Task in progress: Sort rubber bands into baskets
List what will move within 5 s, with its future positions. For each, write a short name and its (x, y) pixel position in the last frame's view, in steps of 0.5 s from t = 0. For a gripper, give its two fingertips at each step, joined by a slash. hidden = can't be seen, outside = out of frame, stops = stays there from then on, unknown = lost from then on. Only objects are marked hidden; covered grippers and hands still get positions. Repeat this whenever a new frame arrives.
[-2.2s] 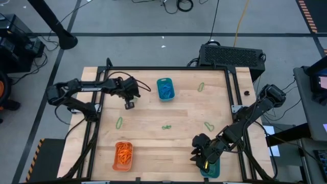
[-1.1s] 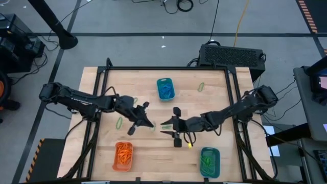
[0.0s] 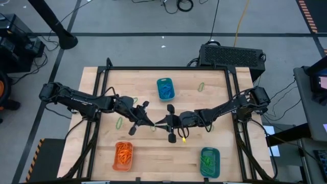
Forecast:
green rubber band: (153, 128) (157, 126) (175, 143) (199, 163) (205, 164) (205, 164) (205, 164) hidden hidden hidden hidden
robot's left gripper: (154, 126)/(154, 126) (156, 120)/(154, 124) (151, 111)/(150, 119) (152, 110)/(151, 117) (151, 110)/(150, 118) (148, 110)/(147, 118) (135, 98)/(138, 105) (160, 120)/(159, 127) (168, 125)/(167, 132) (168, 128)/(168, 128) (170, 132)/(170, 132)
robot's right gripper: (155, 126)/(155, 123) (156, 125)/(156, 125) (173, 143)/(173, 143) (208, 161)/(208, 161) (212, 157)/(213, 156) (217, 161)/(220, 158) (203, 153)/(205, 148) (199, 151)/(201, 146) (197, 152)/(199, 147) (196, 151)/(198, 146) (183, 144)/(184, 138)

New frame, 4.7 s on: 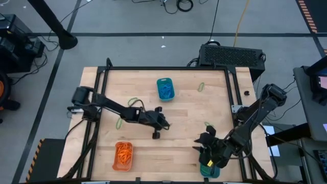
twisted green rubber band: (169, 125) (169, 136) (169, 137) (169, 138) (169, 139) (180, 148) (198, 154) (206, 156) (206, 157) (206, 157) hidden
robot's left gripper: (169, 126)/(169, 126) (168, 136)/(168, 136) (167, 139)/(167, 139) (167, 139)/(167, 139) (168, 137)/(168, 139) (160, 131)/(156, 139) (128, 123)/(128, 130) (120, 120)/(121, 127) (120, 119)/(121, 125) (116, 122)/(118, 128) (116, 125)/(117, 127)
robot's right gripper: (193, 147)/(194, 142) (176, 142)/(177, 136) (169, 139)/(170, 134) (168, 141)/(169, 136) (169, 138)/(169, 138) (178, 146)/(178, 146) (205, 161)/(205, 161) (213, 162)/(213, 162) (211, 158)/(214, 155) (211, 160)/(215, 154) (211, 162)/(215, 156)

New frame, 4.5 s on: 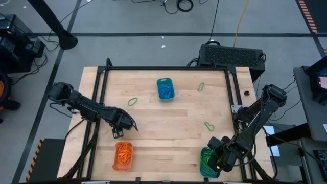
green rubber band: hidden hidden hidden hidden hidden (164, 135) (165, 133) (165, 131) (167, 129) (186, 141) (205, 154)
robot's left gripper: (116, 122)/(118, 128) (116, 125)/(117, 127) (126, 126)/(126, 126) (144, 134)/(144, 134) (160, 136)/(160, 136) (164, 133)/(164, 133) (166, 130)/(166, 130) (166, 128)/(166, 128) (167, 126)/(167, 126) (167, 121)/(166, 130) (182, 111)/(180, 120)
robot's right gripper: (211, 160)/(215, 154) (211, 162)/(215, 156) (203, 166)/(207, 161) (186, 156)/(187, 149) (172, 139)/(173, 131) (166, 134)/(167, 126) (164, 134)/(165, 125) (164, 132)/(165, 124) (163, 126)/(163, 126) (176, 130)/(176, 130) (207, 149)/(207, 149)

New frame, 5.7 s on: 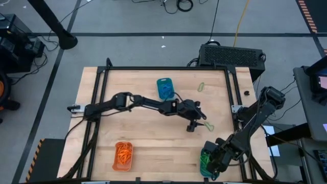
green rubber band: (209, 126) (209, 126) (210, 127) (211, 127) (210, 134) (208, 150) (206, 163) (207, 163) (208, 161) stops
robot's left gripper: (206, 118)/(204, 125) (210, 119)/(209, 127) (209, 121)/(207, 129) (208, 123)/(207, 125) (207, 131)/(207, 131) (207, 149)/(207, 149) (205, 160)/(205, 160) (207, 158)/(207, 159) (210, 151)/(206, 157) (187, 123)/(184, 130) (153, 92)/(152, 100)
robot's right gripper: (210, 161)/(210, 161) (209, 160)/(209, 159) (210, 158)/(211, 155) (212, 161)/(215, 156) (212, 160)/(214, 155) (221, 161)/(224, 156) (226, 159)/(230, 155) (224, 158)/(228, 154) (224, 158)/(228, 154) (214, 142)/(218, 138) (206, 104)/(210, 100)

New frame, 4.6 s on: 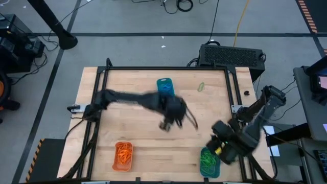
green rubber band: (201, 87) (201, 87) hidden hidden hidden hidden hidden hidden hidden hidden (171, 114)
robot's left gripper: (180, 114)/(177, 121) (150, 92)/(149, 100) (148, 102)/(148, 109) (148, 107)/(147, 115) (148, 109)/(147, 117) (150, 108)/(149, 116) (149, 109)/(148, 116) (149, 111)/(148, 119) (156, 114)/(155, 122) (168, 112)/(167, 120) (172, 113)/(171, 120)
robot's right gripper: (212, 135)/(216, 131) (205, 99)/(209, 96) (200, 88)/(204, 87) (198, 92)/(202, 91) (200, 90)/(200, 90) (197, 88)/(198, 87) (196, 89)/(201, 87) (198, 89)/(199, 89) (185, 103)/(185, 103) (176, 116)/(176, 116) (173, 116)/(173, 116)

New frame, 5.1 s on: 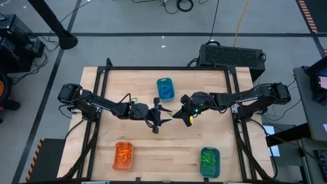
green rubber band: (171, 114) (170, 114) (171, 119) (171, 125) (188, 155) (208, 162) (212, 162) (211, 161) stops
robot's left gripper: (172, 112)/(172, 120) (172, 113)/(172, 119) (172, 116)/(172, 116) (171, 124)/(171, 124) (189, 157)/(189, 157) (212, 164)/(212, 164) (215, 162)/(214, 164) (217, 156)/(213, 164) (208, 150)/(203, 159) (164, 126)/(160, 134) (135, 97)/(137, 105)
robot's right gripper: (173, 117)/(173, 116) (172, 116)/(172, 116) (172, 116)/(172, 116) (175, 115)/(176, 111) (185, 117)/(187, 113) (195, 113)/(198, 108) (195, 113)/(198, 108) (195, 113)/(198, 109) (194, 113)/(198, 109) (187, 108)/(190, 104) (174, 109)/(176, 104)

